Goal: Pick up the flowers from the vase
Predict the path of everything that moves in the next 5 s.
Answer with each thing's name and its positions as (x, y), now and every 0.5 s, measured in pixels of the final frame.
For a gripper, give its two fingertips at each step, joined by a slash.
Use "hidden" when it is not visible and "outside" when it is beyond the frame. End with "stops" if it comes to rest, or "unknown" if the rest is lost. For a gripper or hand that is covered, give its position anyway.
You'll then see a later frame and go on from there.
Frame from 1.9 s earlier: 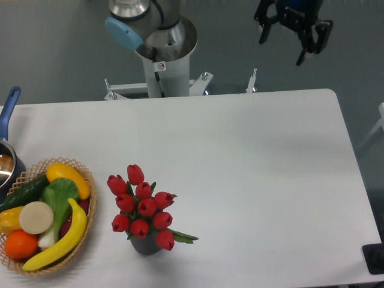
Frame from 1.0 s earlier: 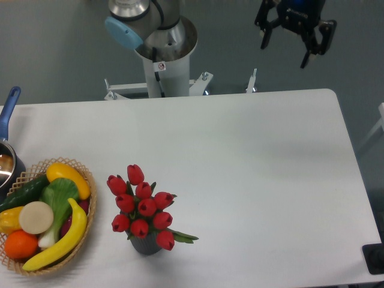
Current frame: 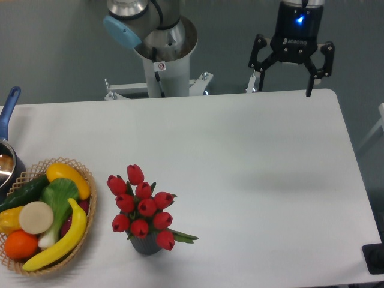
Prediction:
gripper: (306, 94)/(262, 89) (297, 118)/(252, 113) (285, 132)/(242, 125) (248, 157)/(208, 143) (222, 162)/(185, 141) (208, 182)/(177, 157) (181, 196)/(155, 168) (183, 199)/(156, 170) (184, 209)/(158, 179) (176, 219)/(151, 188) (168, 219)/(144, 188)

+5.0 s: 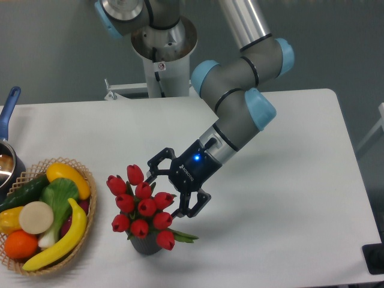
red tulip bouquet: (145, 211) (145, 211) (145, 211) (139, 209) (136, 208) (138, 201) (140, 191) (139, 175) (142, 162) (143, 146) (200, 119)
gripper: (168, 219)/(144, 188) (158, 222)/(136, 191) (155, 224)/(133, 192) (149, 224)/(131, 197) (144, 221)/(132, 204) (142, 217)/(133, 203) (147, 206)/(136, 193) (140, 196)/(129, 182) (145, 190)/(133, 175) (141, 178)/(127, 162) (175, 150)/(157, 136)

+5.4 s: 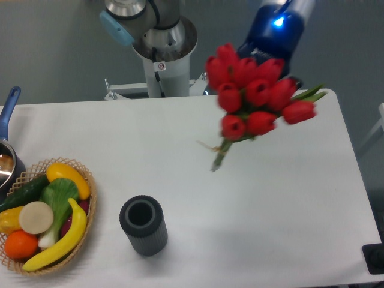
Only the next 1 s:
red tulip bouquet: (256, 97) (299, 83) (306, 82)
gripper: (248, 126)/(227, 118) (290, 108)/(270, 103) (293, 107)/(273, 102)

